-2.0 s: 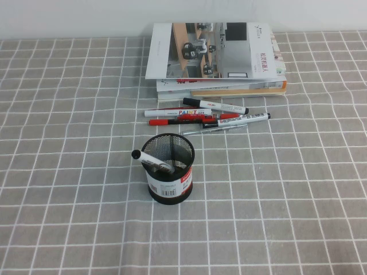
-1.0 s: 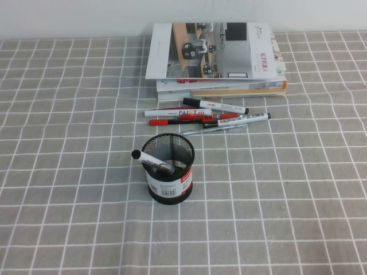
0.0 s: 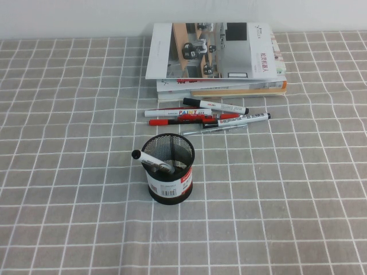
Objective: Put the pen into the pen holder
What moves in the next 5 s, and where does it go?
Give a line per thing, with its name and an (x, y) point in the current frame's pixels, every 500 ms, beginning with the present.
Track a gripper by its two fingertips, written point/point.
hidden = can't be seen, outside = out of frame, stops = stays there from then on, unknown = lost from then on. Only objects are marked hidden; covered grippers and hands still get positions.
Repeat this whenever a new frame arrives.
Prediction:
white marker with black cap and black lettering: (236, 121) (236, 121) (236, 121) (236, 121) (236, 123) (236, 136) (229, 133) (224, 143) (221, 151) (220, 150) (220, 145)
slim silver-grey pen: (215, 129) (215, 129) (215, 129) (215, 129) (215, 131) (215, 136) (207, 128) (202, 135) (201, 142) (202, 143) (200, 138)
robot's right gripper: outside outside (348, 127)/(348, 127) (265, 122)/(273, 103) (239, 127)/(245, 110) (239, 141)/(242, 133) (232, 133)/(237, 127) (225, 154)/(230, 148) (223, 159)/(228, 153) (223, 153)/(226, 150) (223, 147)/(225, 144)

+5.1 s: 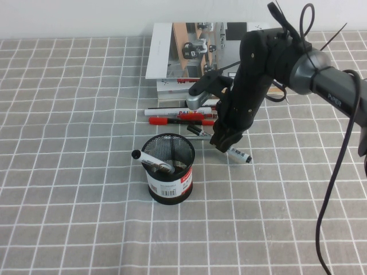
white marker with black cap and black lettering: (220, 144) (222, 143) (224, 143) (224, 143) (223, 139) (217, 109) (184, 111) (151, 113) (154, 129) (162, 150) (162, 151)
slim silver-grey pen: (200, 137) (199, 147) (198, 156) (197, 160) stops
robot's right gripper: (222, 147)/(226, 143) (241, 137)/(249, 127) (232, 134)/(239, 127) (223, 150)/(230, 143) (226, 147)/(229, 144) (210, 116)/(214, 115) (150, 69)/(153, 65) (152, 123)/(154, 119) (154, 135)/(156, 131) (160, 128)/(162, 124) (176, 69)/(176, 69)

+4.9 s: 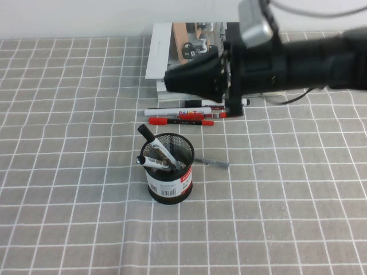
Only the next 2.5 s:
robot's right gripper: (167, 80)/(167, 80) (287, 25)/(287, 25) outside outside outside outside

